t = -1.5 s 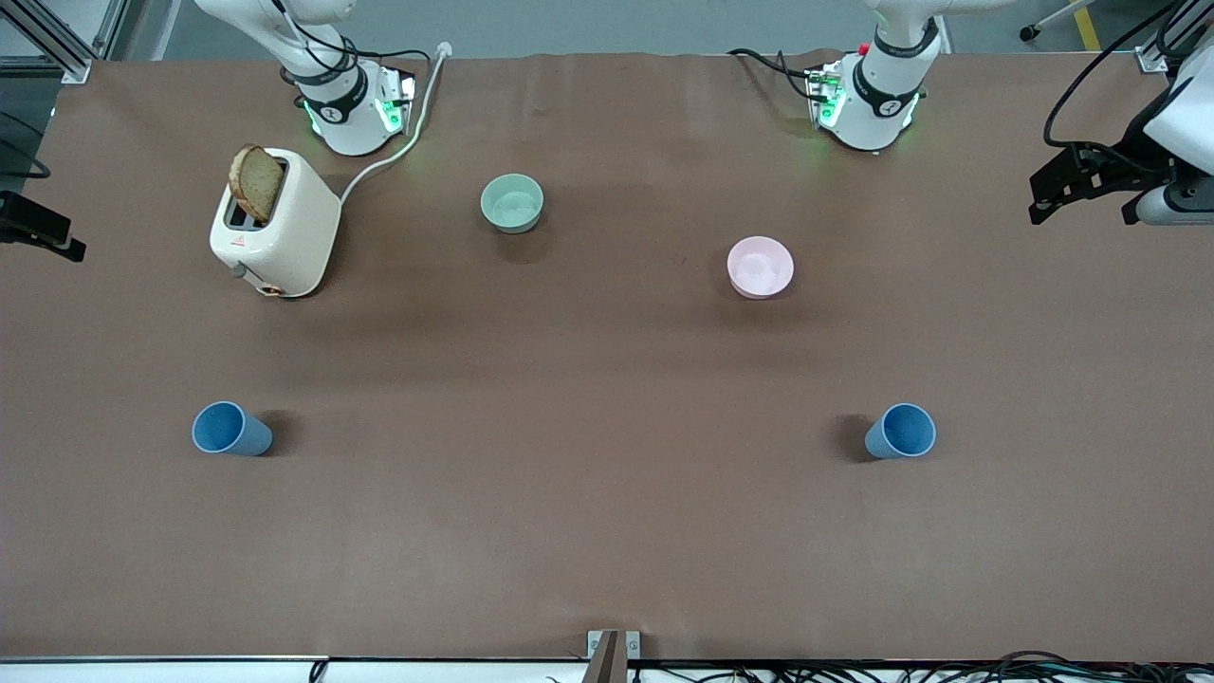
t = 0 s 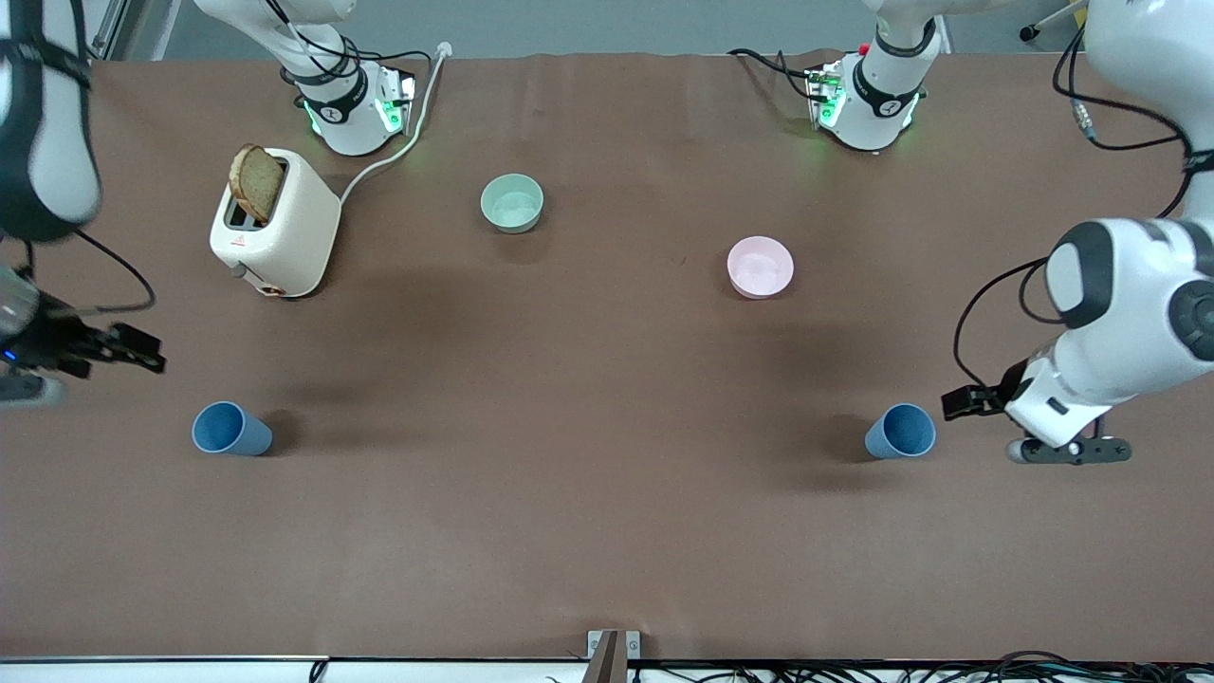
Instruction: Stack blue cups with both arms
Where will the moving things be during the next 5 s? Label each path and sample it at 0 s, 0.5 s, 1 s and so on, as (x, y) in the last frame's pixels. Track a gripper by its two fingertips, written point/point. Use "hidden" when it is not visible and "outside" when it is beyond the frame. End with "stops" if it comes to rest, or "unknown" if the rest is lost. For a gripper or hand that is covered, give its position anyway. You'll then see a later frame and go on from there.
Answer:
blue cup: (231, 429) (232, 430) (233, 431) (233, 433) (233, 436) (275, 439) (360, 430) (409, 412) (485, 385) (575, 343) (598, 340)
blue cup: (901, 433) (898, 429) (895, 425) (784, 393) (676, 362) (616, 350) (601, 362) stops
robot's left gripper: (949, 416)/(1009, 415) (918, 422)/(956, 422) (920, 423)/(925, 423) (839, 416)/(842, 416) (685, 346)/(687, 345) (630, 340)/(632, 339) (615, 351)/(619, 349) (625, 388)/(660, 369) (798, 403)/(860, 378) (999, 323)/(1085, 311) (1036, 268)/(1123, 266)
robot's right gripper: (91, 372)/(159, 367) (135, 422)/(194, 414) (171, 431)/(219, 425) (207, 435)/(212, 434) (203, 441)/(205, 441) (238, 445)/(240, 445) (351, 427)/(353, 428) (376, 414)/(378, 415) (463, 384)/(465, 384) (574, 325)/(576, 326) (571, 341)/(573, 342)

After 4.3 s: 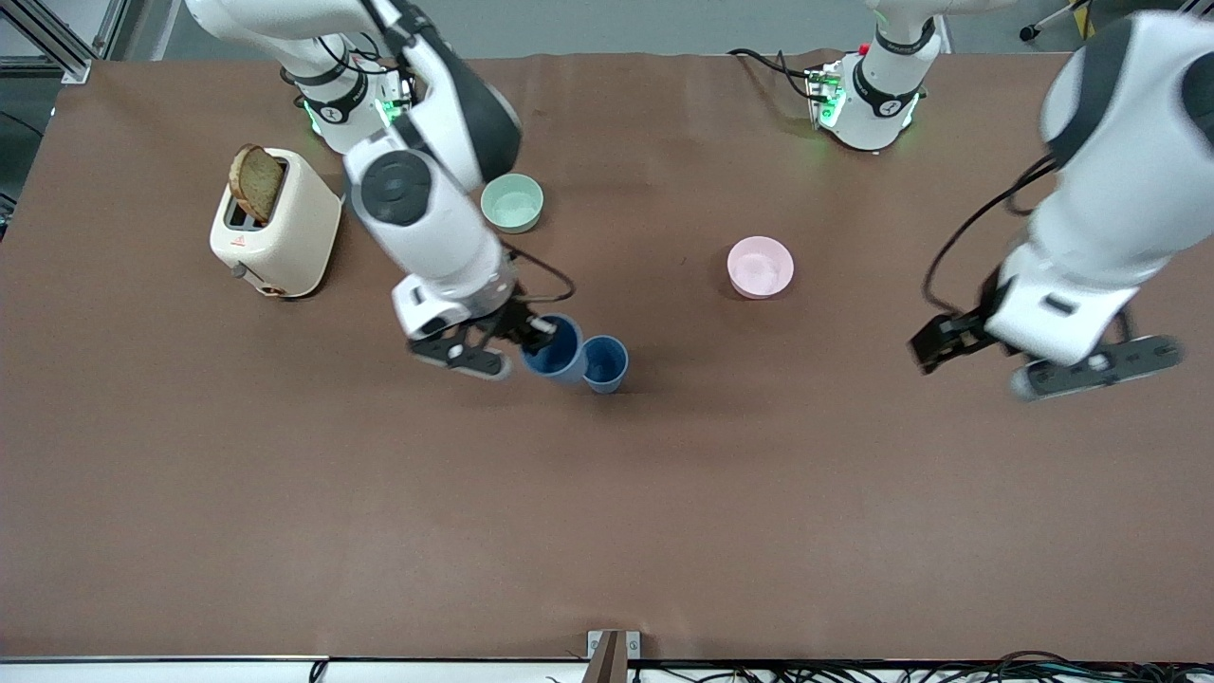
blue cup: (556, 349) (594, 337) (599, 345) (600, 352) stops
robot's left gripper: (928, 365)/(1005, 348) (1025, 294)/(1113, 290) (1022, 243)/(1107, 241) (1019, 232)/(1103, 231) (1021, 232)/(1106, 231) (1029, 225)/(1115, 226) (1019, 220)/(1103, 223) (1020, 215)/(1103, 218) (1028, 208)/(1111, 209) stops
robot's right gripper: (532, 347)/(535, 348) (573, 331)/(575, 332) (573, 346)/(575, 346) (572, 348)/(574, 349) (576, 350)/(578, 351) (572, 351)/(582, 353) (534, 374)/(566, 384) (319, 372)/(378, 401) (124, 317)/(196, 337) outside/(66, 271) (4, 250)/(79, 254)

